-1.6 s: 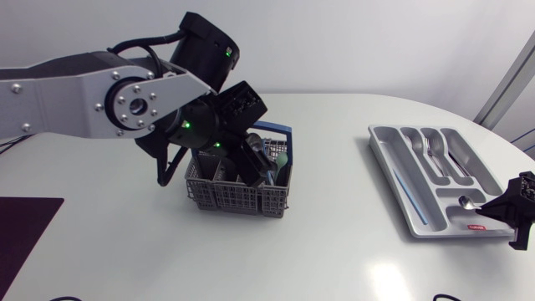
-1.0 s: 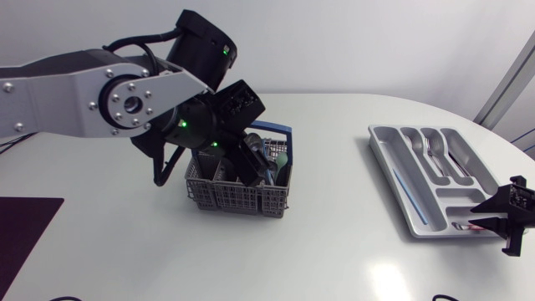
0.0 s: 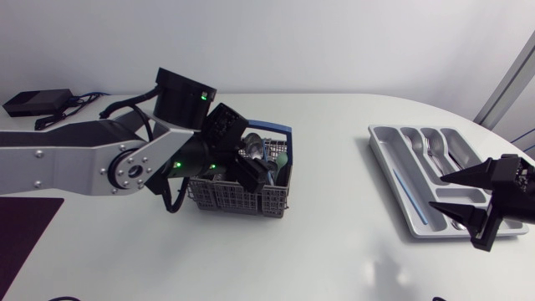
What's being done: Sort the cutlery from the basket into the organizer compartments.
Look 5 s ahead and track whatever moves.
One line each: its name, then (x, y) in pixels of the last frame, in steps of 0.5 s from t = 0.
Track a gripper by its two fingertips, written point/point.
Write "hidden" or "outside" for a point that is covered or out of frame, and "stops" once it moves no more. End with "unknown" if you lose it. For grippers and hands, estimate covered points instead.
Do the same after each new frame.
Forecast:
robot's left gripper: (244, 151)/(270, 175) (248, 151)/(275, 172) (252, 150)/(280, 170) (264, 150)/(283, 163) (272, 156)/(277, 160) (276, 164)/(277, 165) (271, 161)/(283, 170) (274, 156)/(289, 167) (276, 153)/(287, 160) (278, 151)/(285, 156) (281, 152)/(284, 154)
robot's right gripper: (426, 205)/(438, 180) (404, 223)/(419, 194) (389, 232)/(403, 201) (387, 235)/(402, 203) (386, 237)/(400, 205) (384, 240)/(398, 208) (383, 243)/(397, 210) stops

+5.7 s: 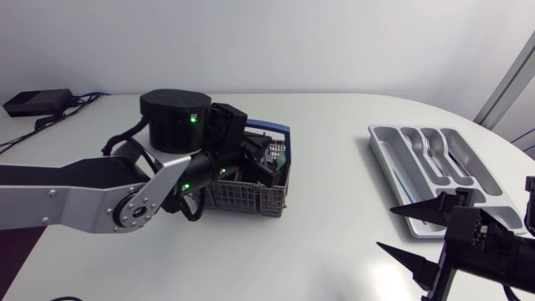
blue chopstick: (267, 162) (274, 151) (280, 139) (295, 150) (300, 157) (299, 158) (300, 160) (334, 163) (385, 165) (419, 170) (422, 179)
robot's left gripper: (270, 145)/(270, 145) (272, 123)/(272, 123) (278, 111)/(279, 111) (300, 124)/(300, 125) (304, 131)/(305, 131) (305, 132)/(305, 132) (302, 130)/(308, 134) (244, 72)/(272, 78) (217, 76)/(248, 96) (239, 130)/(260, 163) (253, 153)/(266, 191)
robot's right gripper: (375, 246)/(389, 211) (372, 242)/(388, 208) (351, 220)/(367, 185) (314, 199)/(327, 174) (298, 183)/(307, 167) (295, 182)/(297, 177) (296, 182)/(296, 181) (324, 184)/(324, 183) (389, 171)/(389, 170) (417, 183)/(418, 183) (419, 195)/(419, 195)

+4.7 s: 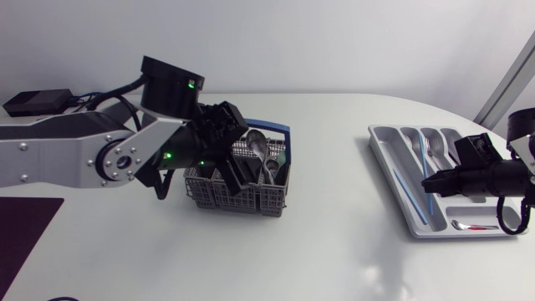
blue chopstick: (425, 173) (420, 183) (414, 193) (412, 197) stops
robot's left gripper: (243, 137)/(261, 173) (255, 160)/(267, 197) (263, 156)/(273, 191) (263, 144)/(273, 180) (268, 145)/(276, 176) (267, 149)/(273, 174) (269, 151)/(274, 170) (272, 156)/(276, 173) (270, 159)/(274, 178) stops
robot's right gripper: (421, 185)/(422, 185) (415, 199)/(417, 199) (410, 201)/(422, 200) (411, 196)/(425, 195) (407, 197)/(421, 196) stops

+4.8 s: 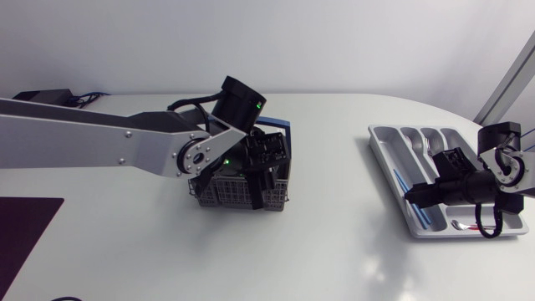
robot's left gripper: (272, 163)/(275, 182) (272, 161)/(275, 180) (271, 160)/(274, 178) (272, 162)/(274, 176) (275, 154)/(277, 167) (275, 153)/(278, 166) (279, 158)/(281, 172) (272, 165)/(273, 177) (269, 158)/(271, 170) (268, 165)/(270, 176) (270, 161)/(274, 172)

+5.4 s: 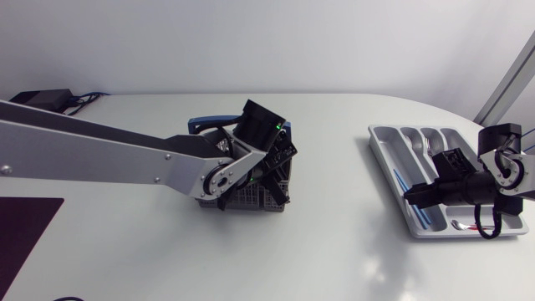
small metal spoon: hidden hidden hidden (274, 167) (281, 154) (304, 145) (317, 155) (322, 157) (322, 158) (329, 164) (360, 173)
robot's left gripper: (272, 162)/(277, 172) (275, 162)/(282, 170) (270, 169)/(278, 178) (266, 151)/(274, 160) (272, 130)/(272, 130) (292, 134)/(292, 134) (308, 144)/(308, 144) (310, 147)/(310, 147) (310, 147)/(310, 147) (287, 133)/(312, 145) (251, 94)/(282, 110)
robot's right gripper: (402, 198)/(416, 196) (402, 198)/(416, 195) (402, 199)/(416, 196) (400, 198)/(414, 195) (382, 185)/(399, 174) (339, 186)/(355, 169) (317, 171)/(332, 155) (314, 163)/(321, 155) (318, 159)/(319, 158) (321, 163)/(321, 162) (358, 177)/(358, 177)

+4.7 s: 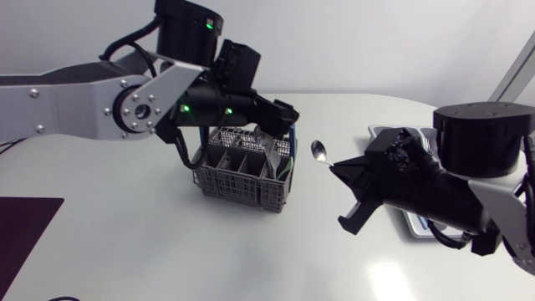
small metal spoon: (333, 166) (378, 177) (421, 188) (457, 196) (476, 207) (483, 209) (482, 215) (480, 221) stops
robot's left gripper: (269, 110)/(299, 124) (252, 92)/(282, 112) (255, 99)/(282, 125) (261, 105)/(284, 137) (264, 109)/(283, 145) (266, 112)/(284, 149) (266, 116)/(284, 153) (267, 117)/(285, 154) (266, 119)/(283, 157) (268, 132)/(284, 169) (268, 144)/(288, 177)
robot's right gripper: (331, 169)/(331, 169) (373, 181)/(373, 181) (415, 192)/(415, 191) (454, 196)/(454, 196) (470, 212)/(470, 212) (474, 211)/(474, 211) (468, 221)/(468, 221) (470, 223)/(470, 223) (475, 223)/(478, 207) (453, 206)/(461, 186) (398, 189)/(411, 172)

